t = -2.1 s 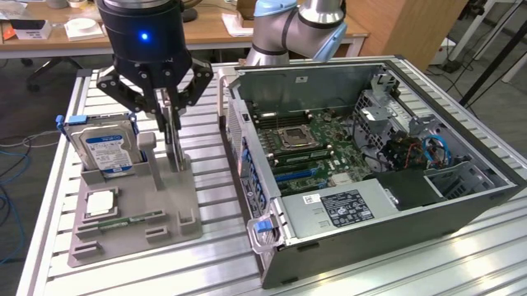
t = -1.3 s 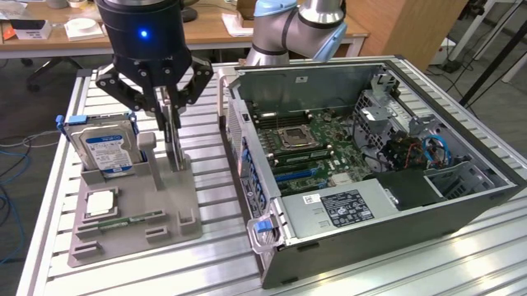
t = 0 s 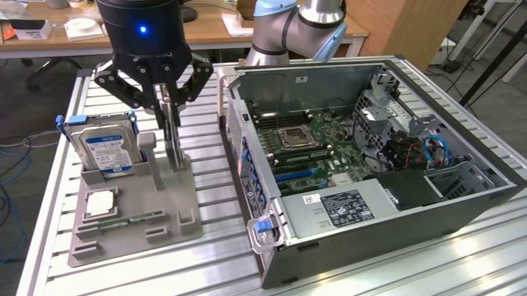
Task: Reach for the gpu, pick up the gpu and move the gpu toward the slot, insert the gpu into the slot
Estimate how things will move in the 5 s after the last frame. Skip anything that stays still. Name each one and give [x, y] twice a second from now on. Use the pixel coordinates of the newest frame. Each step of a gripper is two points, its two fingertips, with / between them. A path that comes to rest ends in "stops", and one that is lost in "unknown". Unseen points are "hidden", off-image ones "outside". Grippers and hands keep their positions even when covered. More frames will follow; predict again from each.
graphics card: [170, 130] [170, 129] [170, 128] [171, 127] [176, 127] [181, 126] [186, 125] [187, 123] [187, 121] [192, 120] [197, 120]
gripper: [176, 124]/[164, 126] [175, 123]/[164, 125] [175, 122]/[164, 124] [175, 122]/[164, 124] [179, 122]/[167, 123] [189, 121]/[177, 122] [192, 120]/[181, 122] [192, 119]/[181, 121] [192, 117]/[181, 118] [195, 116]/[183, 117] [201, 115]/[189, 117]

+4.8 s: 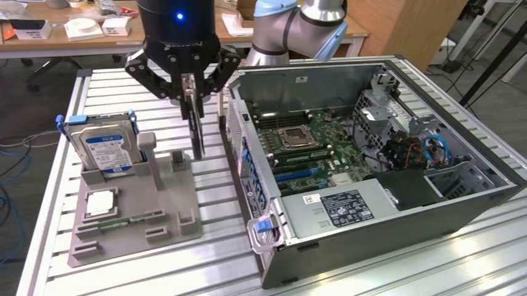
graphics card: [194, 120] [202, 119] [209, 118] [216, 117] [221, 117] [222, 116] [224, 112] [227, 109] [234, 109] [241, 108] [247, 107]
gripper: [199, 116]/[187, 117] [204, 115]/[192, 116] [212, 114]/[200, 116] [219, 113]/[208, 115] [225, 113]/[214, 114] [225, 112]/[214, 114] [226, 110]/[215, 112] [227, 106]/[216, 107] [234, 105]/[223, 106] [241, 104]/[230, 105] [248, 103]/[237, 104]

